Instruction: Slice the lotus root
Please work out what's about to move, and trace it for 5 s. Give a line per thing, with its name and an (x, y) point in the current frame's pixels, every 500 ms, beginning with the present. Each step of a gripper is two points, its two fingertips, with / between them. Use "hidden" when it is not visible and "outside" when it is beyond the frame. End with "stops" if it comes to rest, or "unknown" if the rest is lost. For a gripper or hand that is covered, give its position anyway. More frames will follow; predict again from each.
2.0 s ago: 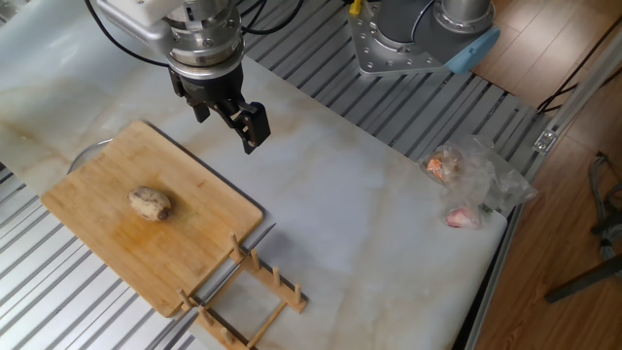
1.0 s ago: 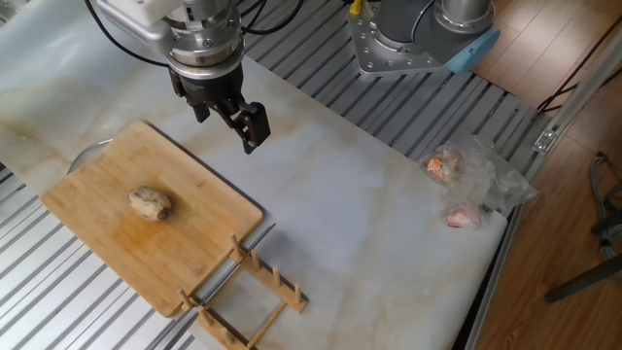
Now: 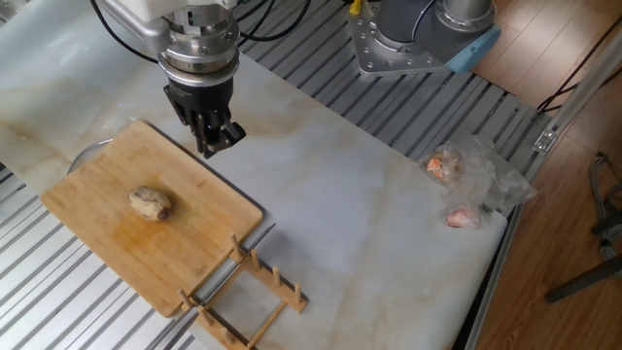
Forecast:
gripper: (209, 150)/(209, 149) (207, 152)/(206, 152) (206, 153)/(206, 152) (206, 154)/(206, 153) (206, 153)/(205, 152) (210, 151)/(210, 151) (221, 158)/(220, 158) (236, 164)/(235, 163) (250, 157)/(249, 157) (253, 151)/(252, 150) (250, 144)/(249, 144)

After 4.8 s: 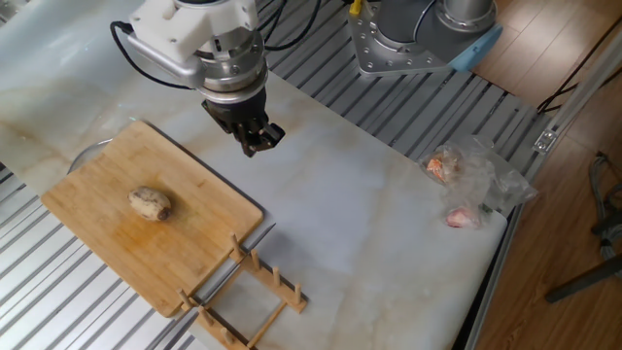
gripper: (253, 148)/(252, 148) (251, 143)/(251, 143) (255, 141)/(254, 141) (254, 143)/(253, 143) (235, 170)/(234, 169) (218, 187)/(217, 187) (212, 193)/(200, 185) (205, 227)/(193, 218) (207, 254)/(194, 245) (212, 276)/(199, 266) (217, 288)/(204, 277)

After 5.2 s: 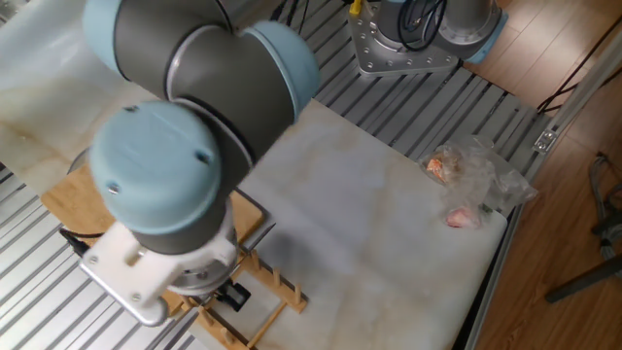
gripper: (218, 289)/(204, 277) (218, 290)/(206, 280) (232, 281)/(216, 270) (232, 291)/(215, 280) (223, 298)/(207, 286) (217, 299)/(203, 289) (216, 304)/(203, 294) (213, 303)/(201, 294) (211, 303)/(200, 294) (212, 303)/(203, 294) (209, 299)/(205, 296)

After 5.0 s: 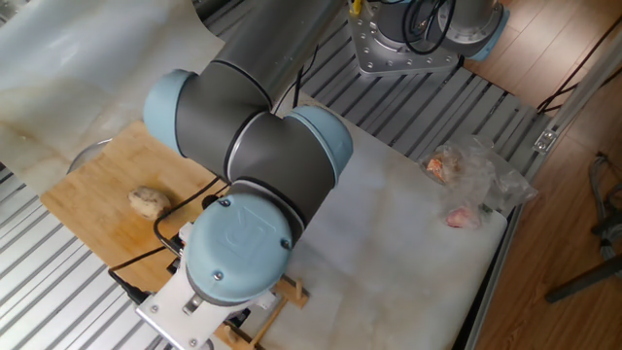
steel cleaver: hidden hidden (216, 288) (209, 274) (202, 249) (188, 236) (180, 227) (176, 225) (140, 211) (132, 207) (122, 203)
gripper: (210, 300)/(205, 296) (208, 296)/(208, 295) (210, 290)/(210, 290) (211, 276)/(210, 276) (208, 250)/(207, 249) (193, 232)/(192, 232) (184, 226)/(183, 226) (187, 226)/(186, 226) (150, 214)/(149, 213) (116, 208)/(115, 207) (124, 211)/(123, 211)

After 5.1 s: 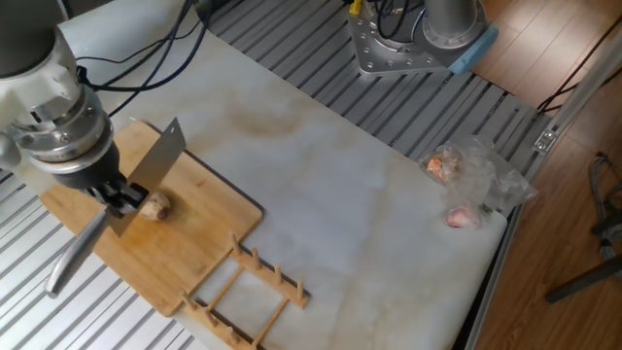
steel cleaver: (121, 202) (118, 190) (124, 187) (131, 192) (133, 194) (135, 194) stops
gripper: (123, 208)/(122, 208) (118, 197)/(117, 196) (125, 195)/(124, 195) (131, 200)/(131, 200) (133, 202)/(132, 202) (136, 203)/(135, 203) stops

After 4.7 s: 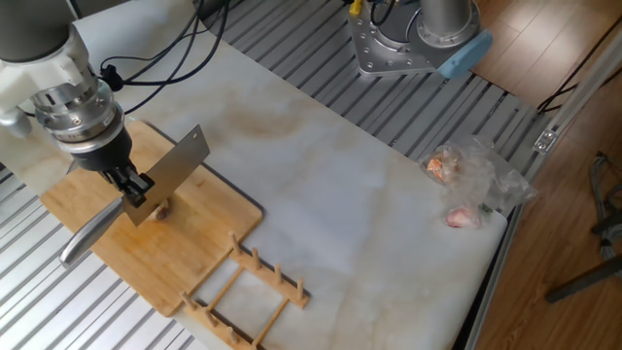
steel cleaver: (138, 193) (139, 196) (140, 198) (139, 196) (134, 189) (133, 183) (135, 180) (134, 179) (129, 177) (124, 175) (117, 172)
lotus root: (149, 203) (147, 202) (147, 202) (143, 198) (139, 192) stops
gripper: (140, 201)/(139, 200) (140, 202)/(139, 202) (142, 204)/(141, 204) (141, 203)/(140, 203) (135, 196)/(135, 195) (134, 187)/(134, 186) (137, 185)/(136, 185) (137, 184)/(137, 184) (138, 184)/(137, 184) (131, 183)/(130, 182) (117, 177)/(116, 176)

